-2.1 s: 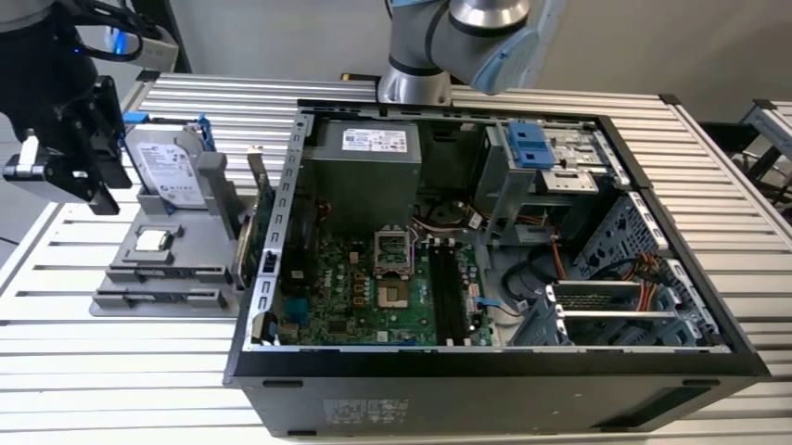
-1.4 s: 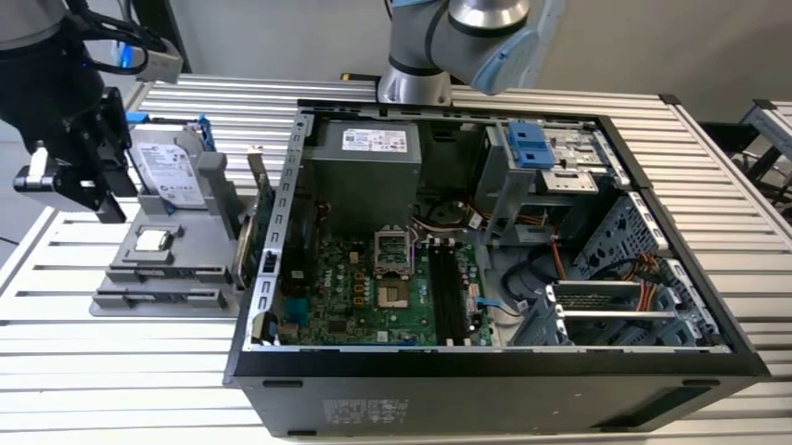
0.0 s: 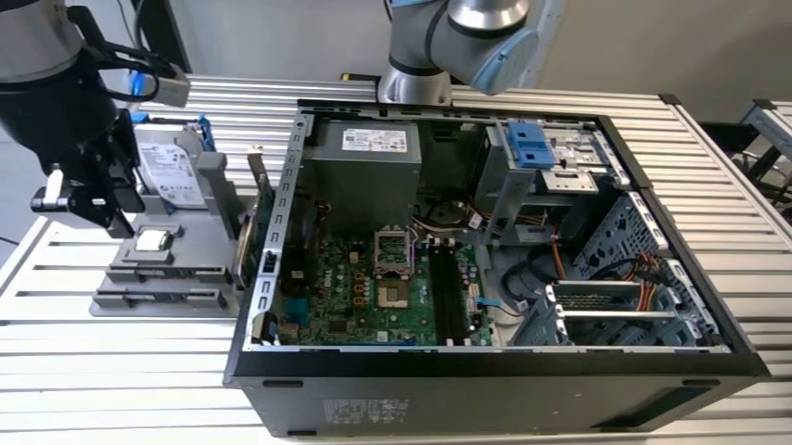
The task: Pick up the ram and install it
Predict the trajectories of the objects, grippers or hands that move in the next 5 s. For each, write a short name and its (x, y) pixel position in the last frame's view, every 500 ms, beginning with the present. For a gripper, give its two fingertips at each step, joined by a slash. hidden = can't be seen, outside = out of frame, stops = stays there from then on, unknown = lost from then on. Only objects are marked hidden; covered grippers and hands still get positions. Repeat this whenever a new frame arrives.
gripper: (136, 184)/(108, 247) (140, 190)/(112, 253) (141, 196)/(115, 259) (143, 205)/(116, 269) (143, 216)/(117, 281) (145, 226)/(119, 291) (148, 231)/(122, 296) (151, 236)/(125, 301) (153, 240)/(128, 305) (155, 245)/(130, 310) (158, 250)/(133, 315)

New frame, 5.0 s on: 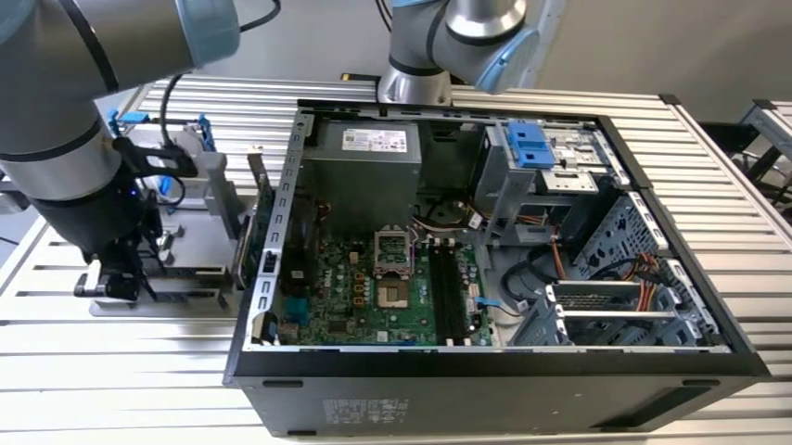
gripper: (158, 250)/(133, 315) (161, 255)/(137, 319) (164, 258)/(141, 321) (166, 257)/(143, 319) (166, 260)/(143, 323) (159, 295)/(159, 295) stops

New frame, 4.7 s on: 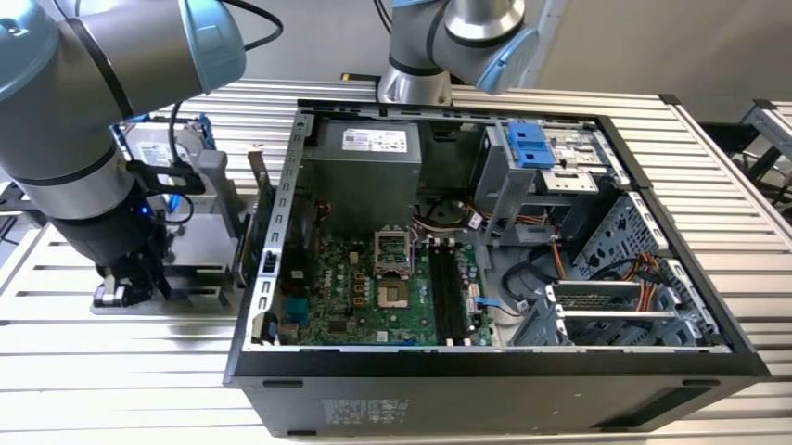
RAM stick: (160, 298) (152, 287) (144, 277) (136, 266) (128, 255) (117, 238) (108, 224) (97, 209) (84, 192) (72, 174) (85, 170)
gripper: (158, 295)/(158, 295) (153, 287)/(153, 287) (145, 276)/(145, 276) (138, 264)/(138, 264) (129, 252)/(129, 252) (120, 239)/(120, 239) (110, 224)/(110, 224) (99, 208)/(99, 208) (87, 191)/(87, 191) (74, 171)/(74, 171) (72, 166)/(72, 166)

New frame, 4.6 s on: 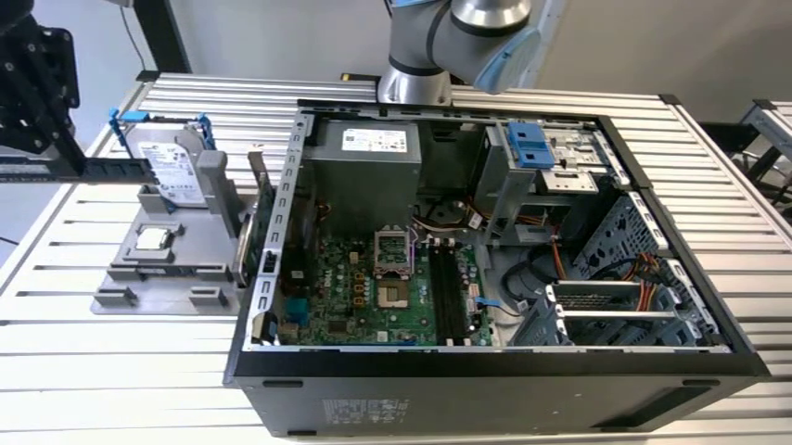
RAM stick: (69, 171) (88, 170) (107, 170) (128, 169) (156, 170) (183, 170) (211, 171) (238, 171) (266, 171) (293, 172) (319, 172)
gripper: (72, 168)/(72, 168) (75, 166)/(75, 166) (103, 167)/(103, 167) (132, 167)/(132, 167) (160, 168)/(160, 168) (188, 168)/(188, 168) (215, 169)/(215, 169) (242, 170)/(242, 170) (269, 170)/(269, 170) (296, 171)/(296, 171) (323, 171)/(323, 171)

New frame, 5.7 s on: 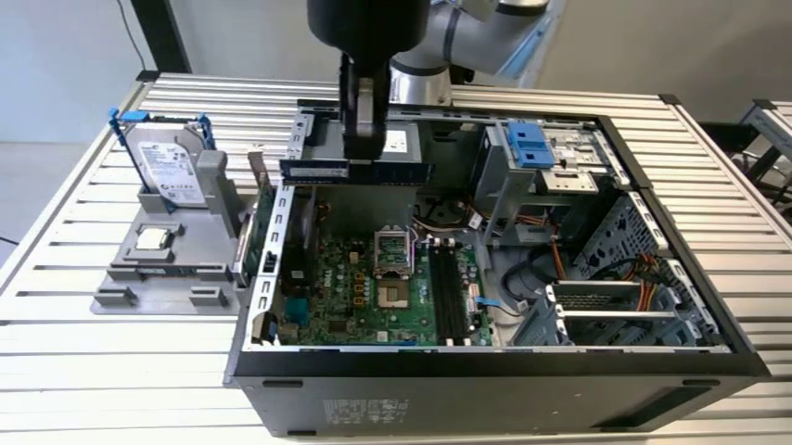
RAM stick: (355, 173) (381, 174) (407, 174) (433, 175) (459, 175) (470, 175) (477, 174) (484, 173) (491, 172) stops
gripper: (359, 172)/(359, 172) (385, 172)/(385, 172) (410, 173)/(410, 173) (435, 173)/(435, 173) (460, 174)/(460, 174) (485, 174)/(485, 174) (490, 175)/(490, 175) stops

